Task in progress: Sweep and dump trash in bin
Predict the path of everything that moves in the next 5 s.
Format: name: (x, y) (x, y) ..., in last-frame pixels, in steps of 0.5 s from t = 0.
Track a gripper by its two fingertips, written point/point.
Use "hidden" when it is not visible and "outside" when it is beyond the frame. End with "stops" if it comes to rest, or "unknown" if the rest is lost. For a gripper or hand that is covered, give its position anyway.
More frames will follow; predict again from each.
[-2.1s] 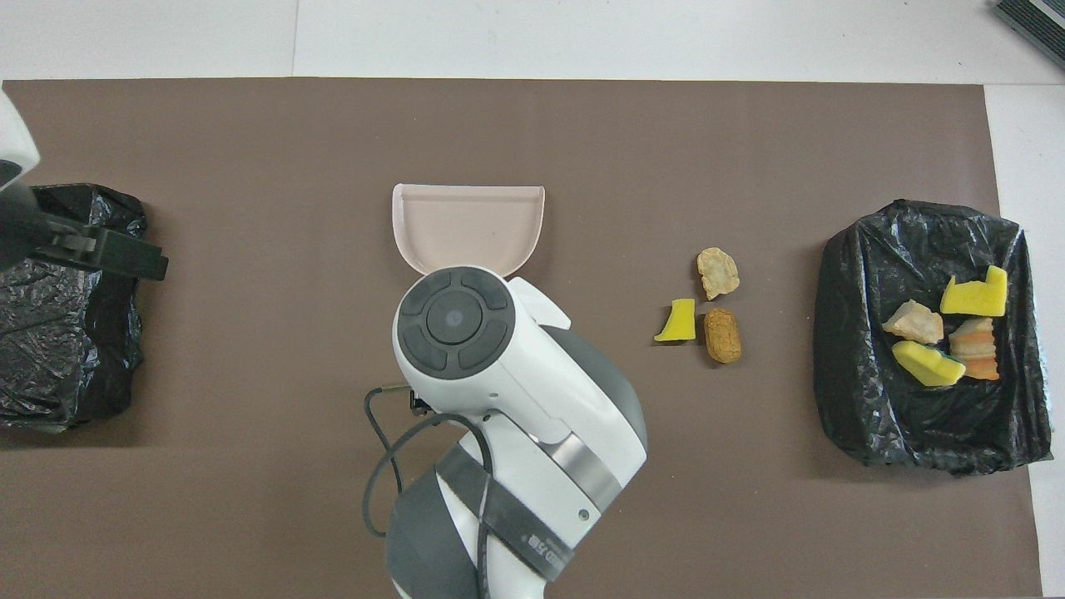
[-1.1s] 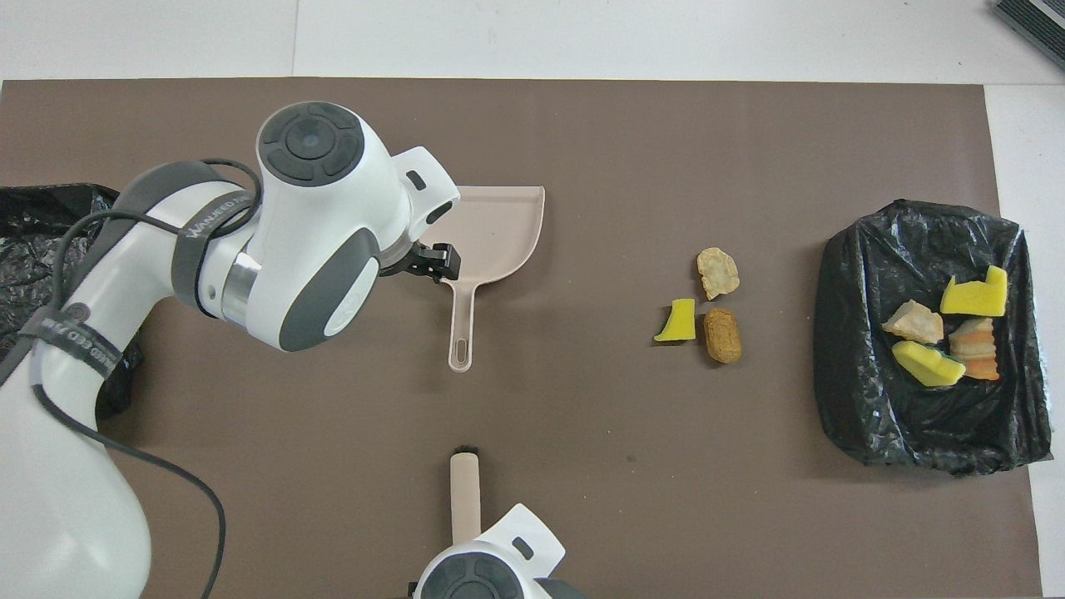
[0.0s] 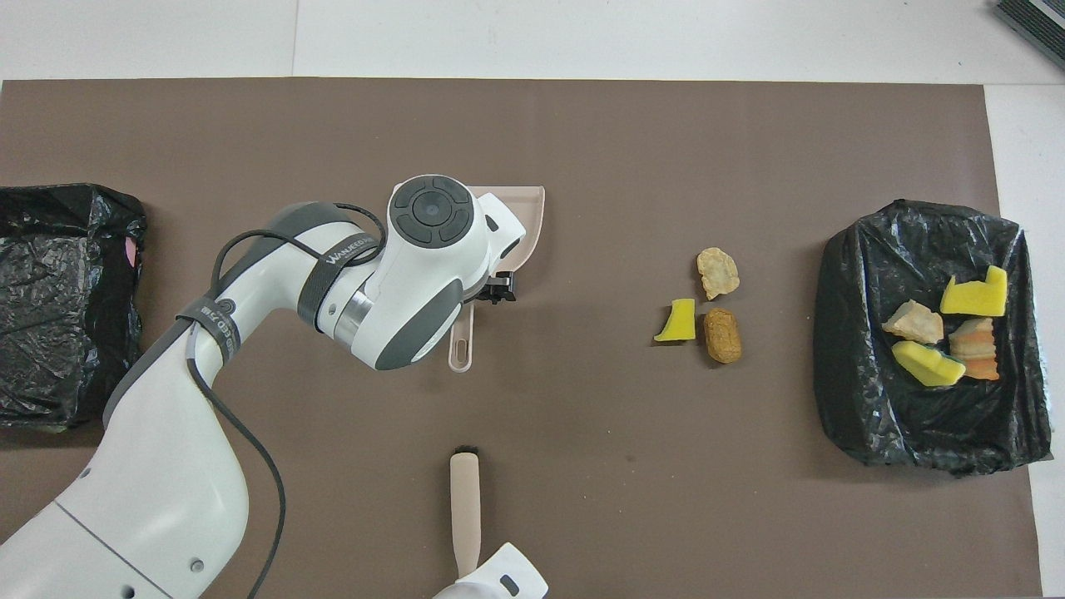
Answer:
beige dustpan: (468, 250) (468, 250) (469, 243) (462, 226) (455, 253) (454, 267) (456, 279) (464, 294) (470, 304) stops
beige hand brush: (468, 549) (468, 549) (471, 549) (471, 546) (547, 521) (648, 452) (738, 378) (779, 333) (727, 343) (654, 362) (594, 360)
yellow sponge scrap: (677, 323) (677, 323) (677, 323) (677, 323) (677, 323) (677, 323) (677, 323) (677, 323) (662, 330) (605, 343) hidden
pale striped bread piece: (717, 271) (717, 271) (717, 271) (717, 271) (717, 271) (717, 271) (717, 271) (717, 271) (678, 281) (617, 294) (562, 299)
brown nugget: (722, 336) (722, 336) (722, 336) (722, 336) (722, 336) (722, 336) (722, 336) (722, 336) (699, 340) (640, 354) (570, 356)
robot's left gripper: (493, 296)/(433, 293) (477, 296)/(451, 294) (468, 286)/(447, 282) (428, 274)/(410, 262) (411, 283)/(400, 265) (400, 289)/(396, 268) (401, 301)/(398, 280) (406, 314)/(404, 293) (407, 318)/(406, 297) stops
robot's right gripper: outside outside outside outside outside (681, 523)/(659, 524) (801, 417)/(781, 421) (811, 372)/(792, 376) (750, 391)/(732, 394) (659, 419)/(643, 421) (592, 429)/(574, 432)

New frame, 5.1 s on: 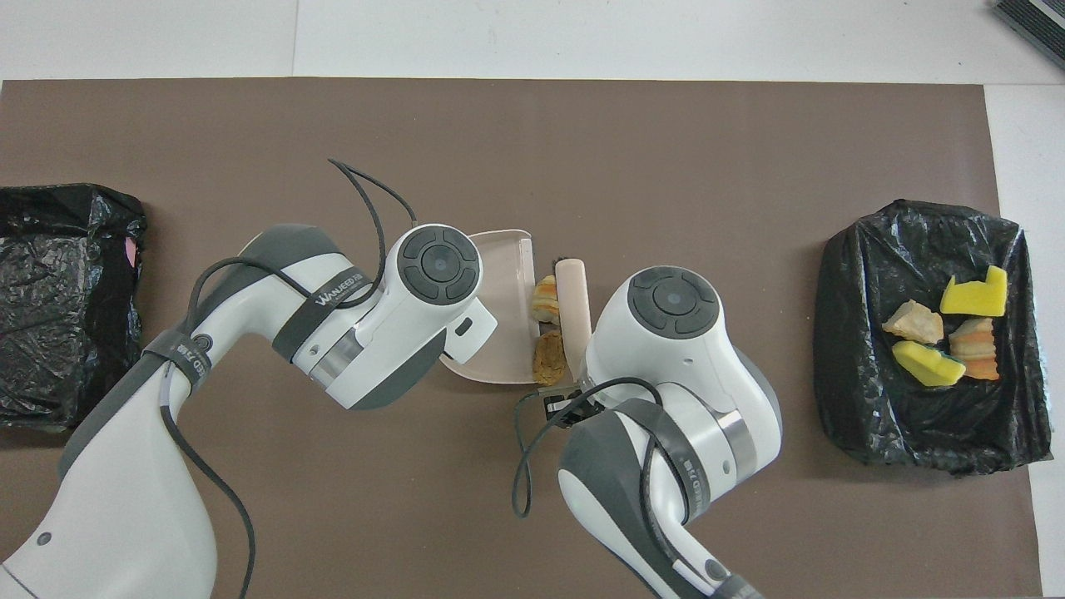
beige hand brush: (579, 358) (589, 353) (631, 374) (595, 377) (556, 379) (533, 366) (569, 366) (580, 409) (550, 421) (538, 406) (578, 368)
brown nugget: (551, 356) (553, 358) (587, 374) (569, 371) (550, 368) (544, 368) (544, 369) (544, 369) (524, 362) (507, 356) (506, 356)
robot's right gripper: (597, 422)/(578, 425) (678, 397)/(659, 400) (668, 437)/(650, 440) (602, 459)/(584, 459) (549, 438)/(531, 436) (523, 427)/(505, 423) (609, 440)/(589, 439) (607, 490)/(589, 487) (540, 487)/(523, 482) (529, 467)/(511, 463) (629, 407)/(611, 411)

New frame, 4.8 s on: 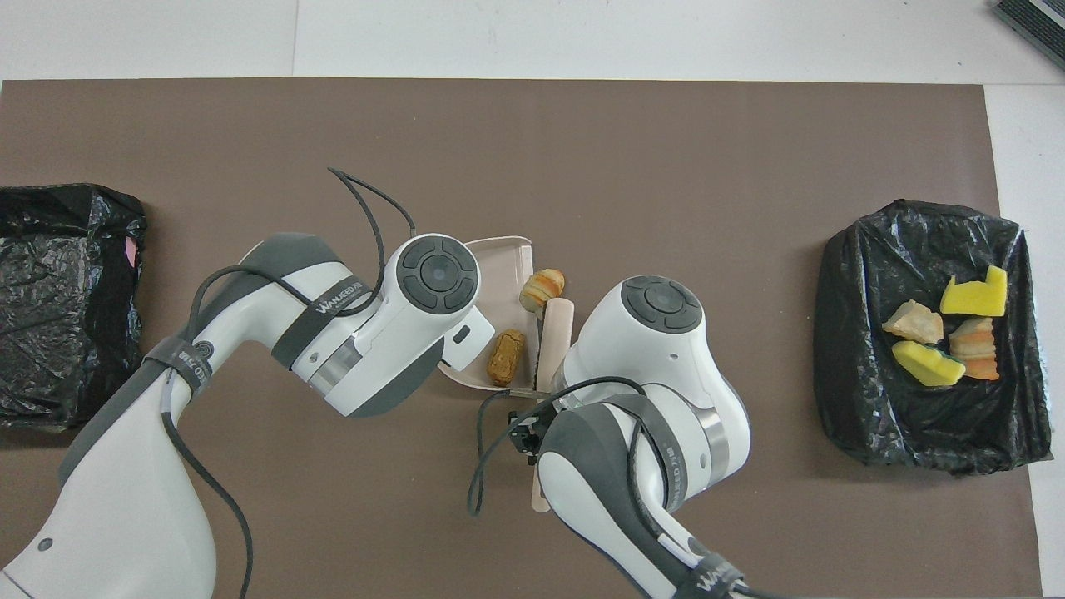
beige dustpan: (473, 316) (473, 316) (471, 316) (470, 316) (445, 316) (399, 308) (311, 281) (150, 263) (37, 273) hidden hidden
beige hand brush: (549, 399) (612, 332) (560, 365) (550, 374) (582, 400) (580, 457) (561, 489) (547, 507) (546, 499) (550, 482) (546, 474)
yellow sponge scrap: hidden hidden hidden hidden hidden (366, 310) (292, 292) (135, 281) hidden hidden hidden
pale striped bread piece: (543, 291) (543, 293) (508, 305) (493, 311) (465, 311) (417, 303) (333, 276) (181, 259) hidden hidden hidden
brown nugget: (506, 356) (506, 356) (496, 361) (487, 364) (457, 364) (409, 355) (335, 329) (189, 315) hidden hidden hidden
robot's left gripper: (407, 329)/(406, 308) (406, 332)/(404, 312) (405, 333)/(403, 312) (405, 333)/(403, 313) (386, 330)/(385, 309) (326, 324)/(324, 302) (242, 309)/(238, 287) (76, 306)/(67, 283) outside outside outside
robot's right gripper: (583, 443)/(565, 443) (646, 379)/(629, 385) (587, 426)/(570, 431) (558, 437)/(541, 440) (618, 451)/(598, 451) (595, 543)/(574, 543) (577, 564)/(557, 564) (559, 577)/(540, 579) (557, 564)/(539, 565) (563, 547)/(545, 547) (560, 531)/(543, 532)

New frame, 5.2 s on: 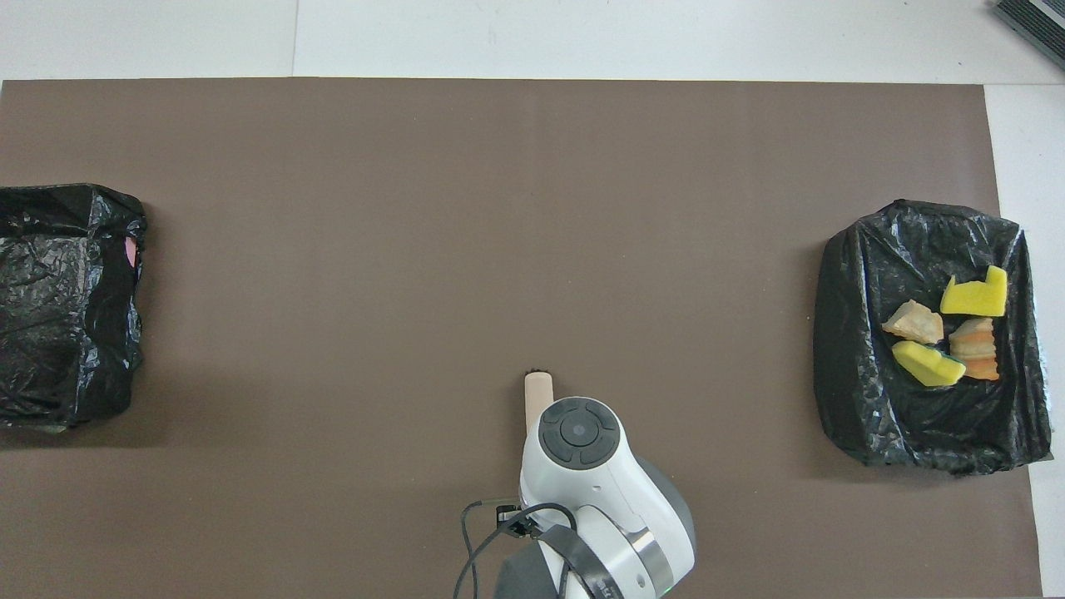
beige dustpan: hidden hidden hidden hidden hidden (60, 250) (138, 247) (276, 246) (370, 246) (425, 233) (466, 214)
robot's left gripper: outside outside outside outside outside outside (37, 279)/(28, 255) (217, 295)/(201, 277) (326, 307)/(306, 295) (406, 295)/(384, 287) (460, 271)/(437, 267)
robot's right gripper: (556, 533)/(538, 534) (555, 537)/(533, 538) (574, 530)/(511, 535) (578, 479)/(514, 480) (656, 362)/(590, 360) (732, 289)/(660, 280) (861, 270)/(775, 264) (1036, 278)/(932, 272) outside/(1035, 281) outside/(1006, 288) outside/(994, 281)

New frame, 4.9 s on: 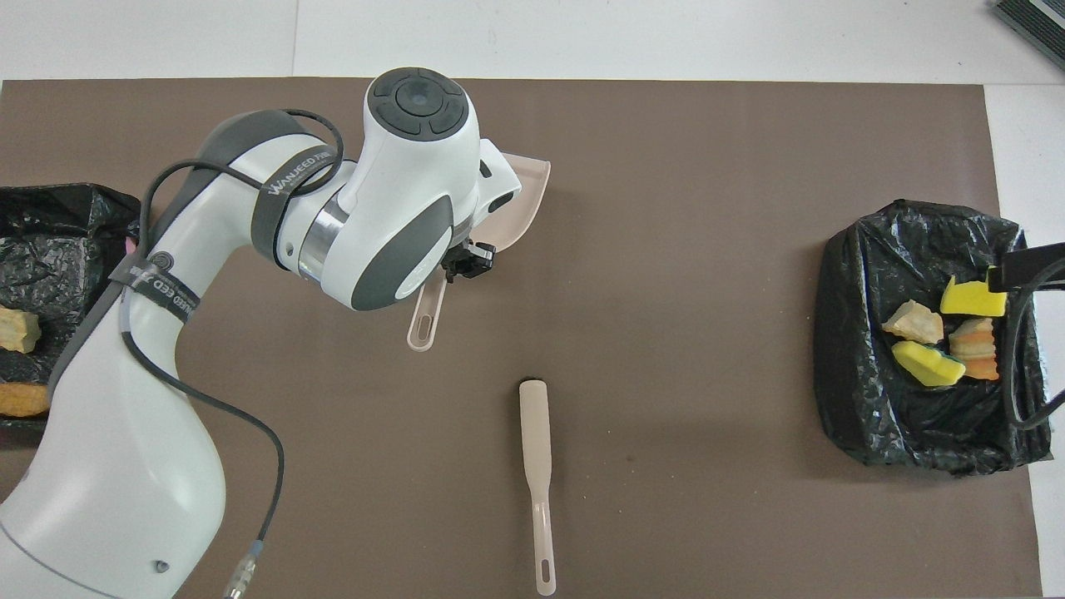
beige dustpan: (461, 215) (496, 216) (529, 229) (539, 240) stops
robot's left gripper: (451, 275)/(428, 270) (504, 279)/(482, 277) (534, 282)/(512, 280) (544, 293)/(523, 293) (545, 294)/(521, 293) (537, 279)/(473, 275) (443, 280)/(374, 277) (333, 303)/(257, 300) (203, 341)/(114, 334) (80, 332)/outside (88, 295)/outside
robot's right gripper: outside/(996, 280) outside/(985, 282) outside/(983, 282) outside/(974, 283) stops

